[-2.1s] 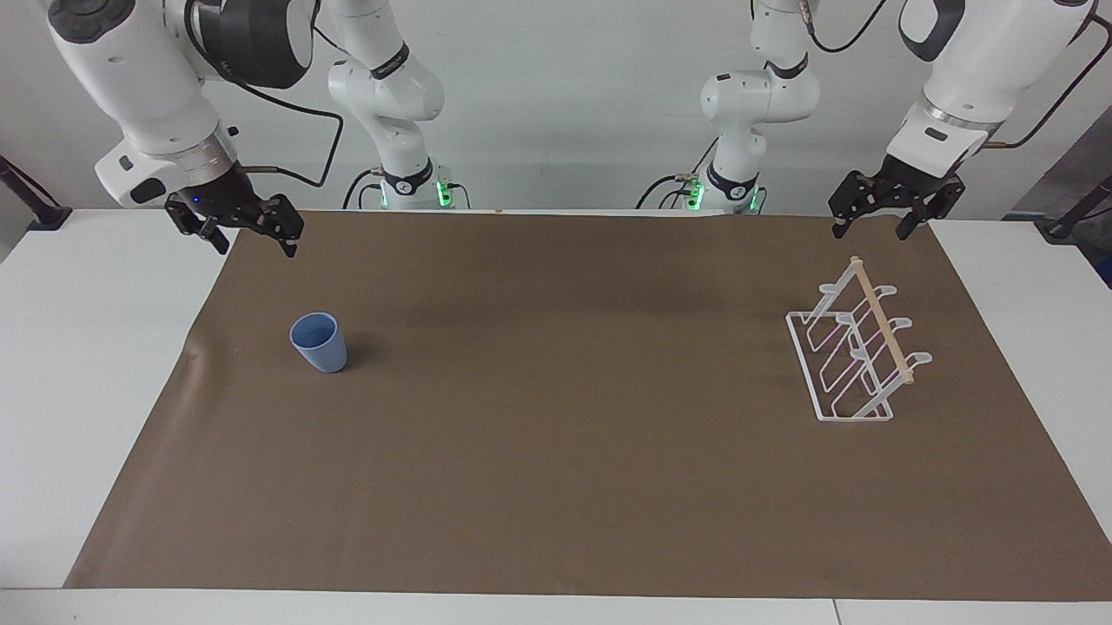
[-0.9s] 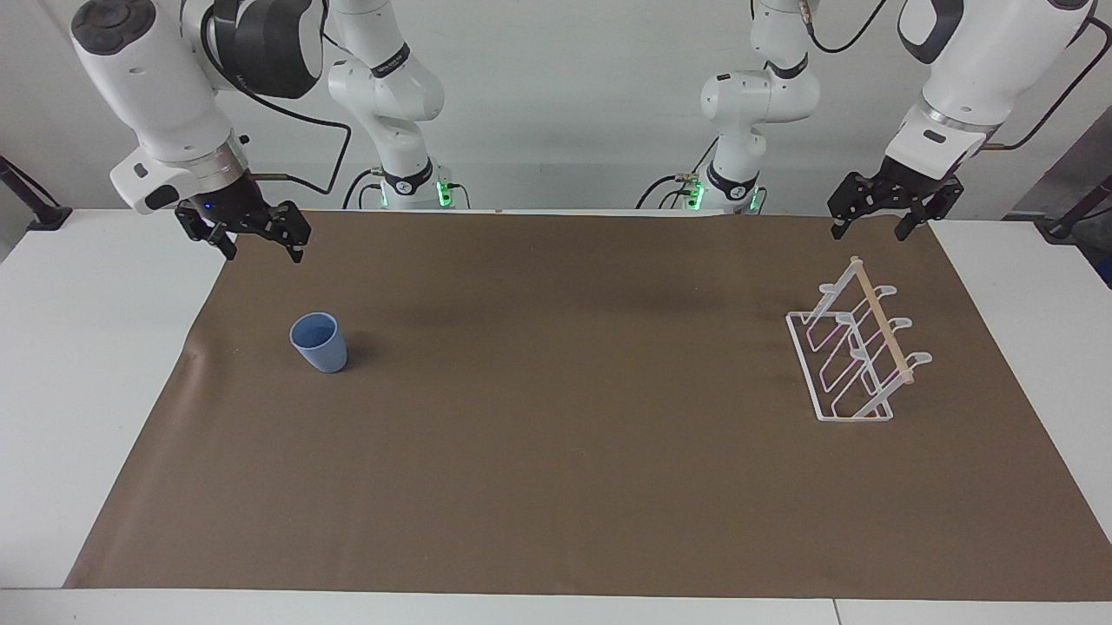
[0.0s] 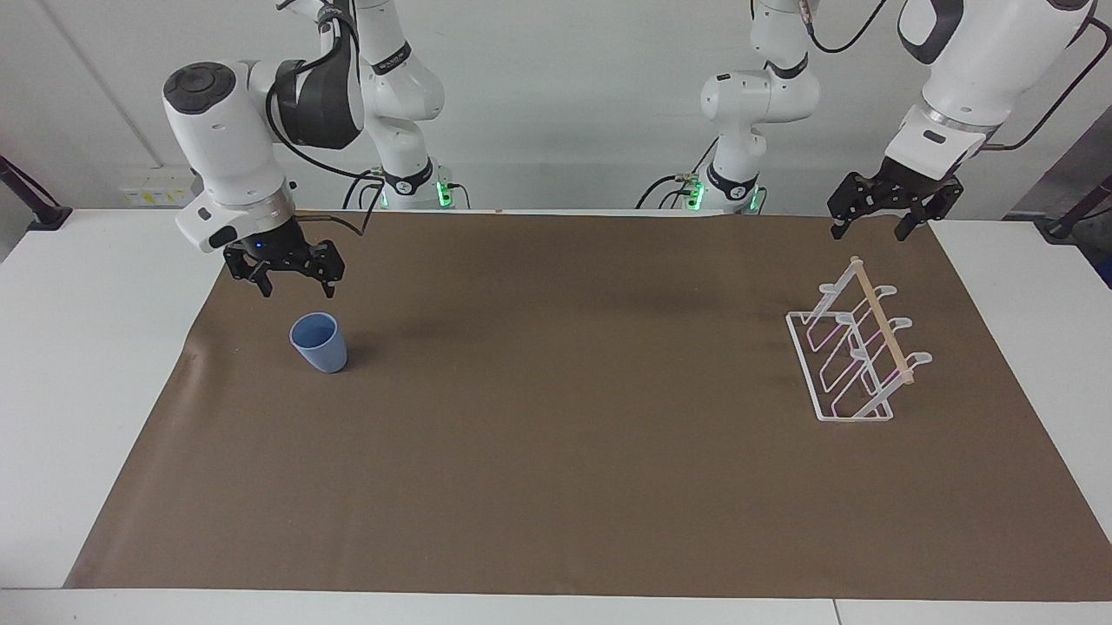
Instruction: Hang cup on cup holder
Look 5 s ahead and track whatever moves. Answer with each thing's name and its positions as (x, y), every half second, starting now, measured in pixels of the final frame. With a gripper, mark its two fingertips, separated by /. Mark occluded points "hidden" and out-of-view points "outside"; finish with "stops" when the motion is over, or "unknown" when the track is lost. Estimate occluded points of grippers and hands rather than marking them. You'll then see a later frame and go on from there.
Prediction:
blue plastic cup: (320, 342) (320, 342) (320, 342) (320, 342) (320, 342) (320, 340) (322, 341) (331, 338) (340, 318) (371, 292) (419, 279)
robot's left gripper: (839, 234)/(898, 234) (839, 234)/(898, 234) (839, 233)/(898, 234) (839, 233)/(898, 233) (839, 233)/(897, 233) (839, 233)/(897, 233) (837, 233)/(895, 233) (832, 233)/(890, 233) (828, 226)/(885, 228) (803, 217)/(850, 210) (789, 214)/(807, 195)
robot's right gripper: (283, 307)/(339, 308) (300, 330)/(352, 330) (310, 334)/(360, 333) (317, 337)/(362, 336) (334, 339)/(348, 339) (340, 339)/(342, 339) (340, 339)/(342, 339) (354, 336)/(357, 336) (367, 312)/(370, 312) (397, 279)/(401, 278) (441, 267)/(445, 266)

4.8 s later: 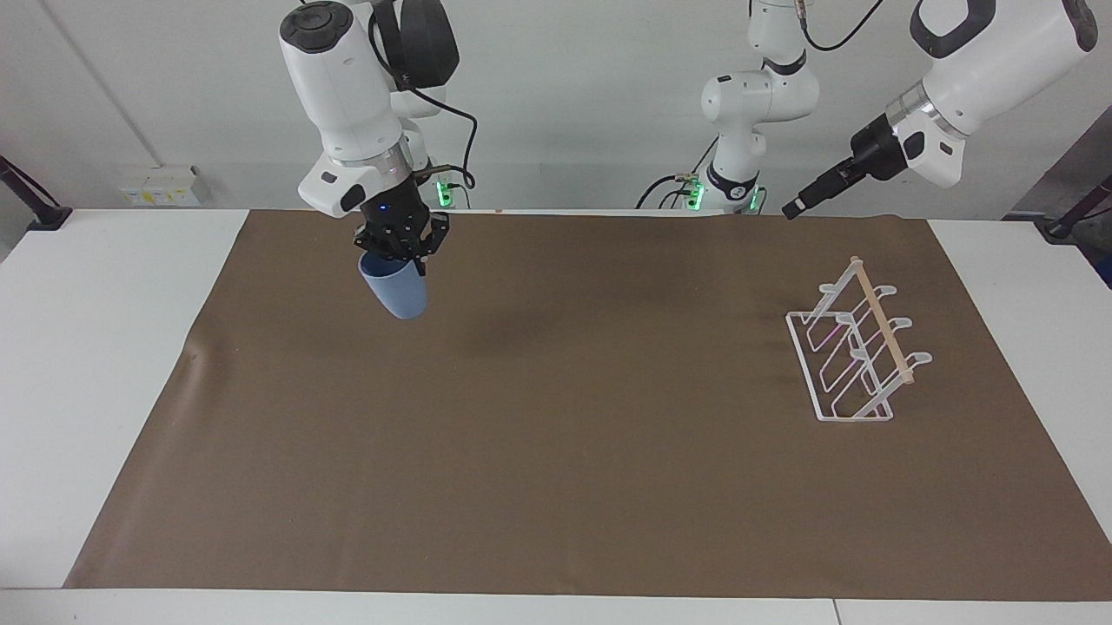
blue plastic cup: (394, 283) (457, 273) (557, 261) (612, 241) (654, 223) (672, 212) stops
robot's left gripper: (789, 214)/(819, 200) (784, 219)/(785, 191) (782, 212)/(765, 175) (741, 219)/(726, 182) (720, 229)/(708, 193) (709, 232)/(697, 203) (724, 233)/(709, 209) (718, 234)/(706, 218) (713, 232)/(701, 218) stops
robot's right gripper: (420, 272)/(423, 272) (481, 259)/(484, 257) (573, 241)/(576, 239) (640, 217)/(642, 215) (672, 199)/(675, 197) (690, 187)/(692, 185) stops

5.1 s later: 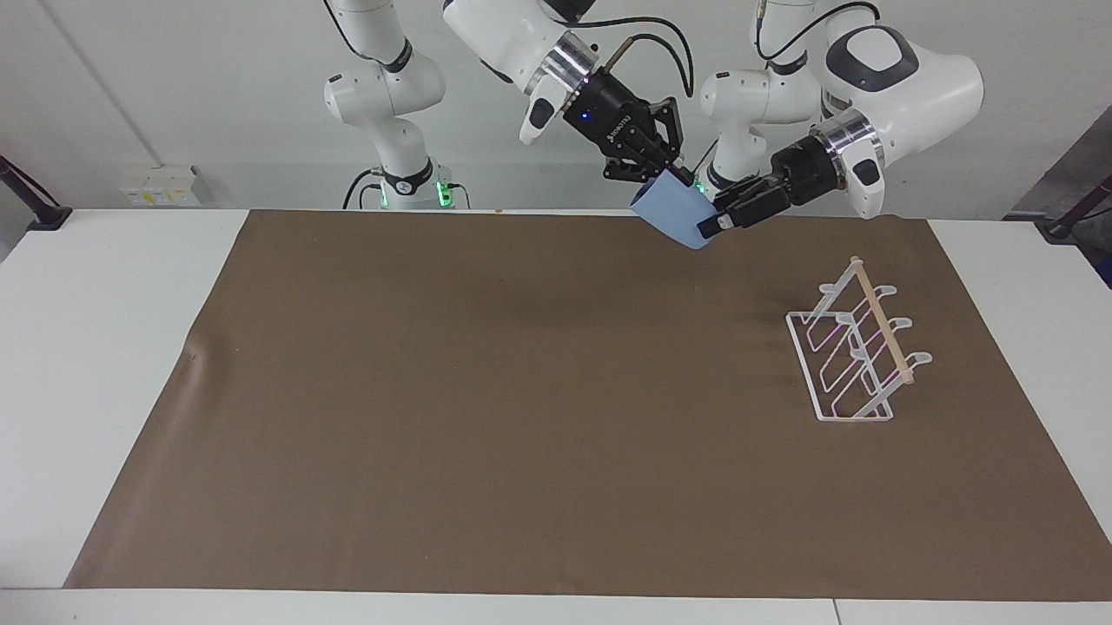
blue plastic cup: (674, 210) (674, 208) (690, 219) (710, 232) (748, 254) (820, 285) (861, 305) (880, 323) (879, 335) (875, 341) (862, 348)
robot's left gripper: (704, 233)/(696, 224) (704, 233)/(696, 224) (720, 240)/(712, 231) (745, 255)/(749, 247) (795, 281)/(808, 263) (856, 291)/(872, 267) (883, 308)/(905, 283) (890, 325)/(912, 299) (894, 340)/(917, 314) (889, 347)/(911, 321) (878, 350)/(899, 325)
robot's right gripper: (689, 186)/(693, 183) (670, 195)/(710, 160) (662, 197)/(710, 154) (606, 234)/(656, 193) (528, 245)/(579, 216) (452, 245)/(507, 228) (398, 223)/(457, 219) (358, 221)/(417, 220) (352, 225)/(407, 226) (339, 229)/(393, 230) (314, 242)/(370, 242)

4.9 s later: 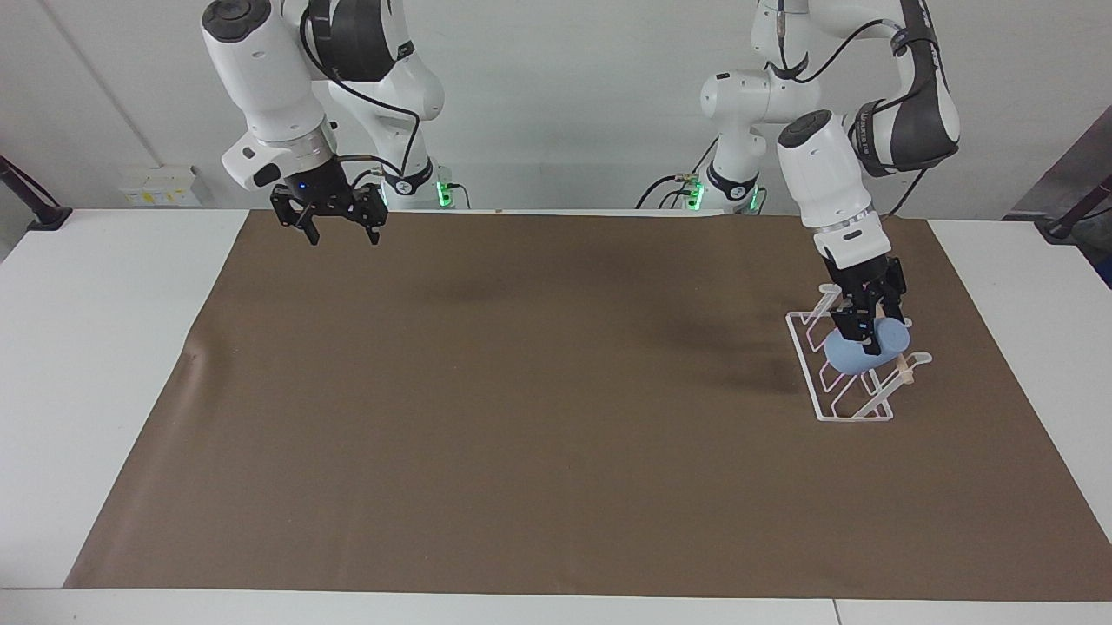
blue plastic cup: (865, 345) (838, 371) stops
robot's left gripper: (880, 350)/(901, 324) (864, 353)/(893, 320) (858, 356)/(890, 324) (868, 319)/(908, 293) (849, 286)/(896, 270) (860, 267)/(916, 263) (864, 227)/(928, 229) (844, 239)/(902, 243) (848, 234)/(908, 238) stops
robot's right gripper: (318, 241)/(374, 241) (287, 248)/(343, 246) (276, 253)/(332, 251) (268, 258)/(325, 257) (276, 255)/(334, 254) (278, 253)/(335, 251) (270, 248)/(329, 247) stops

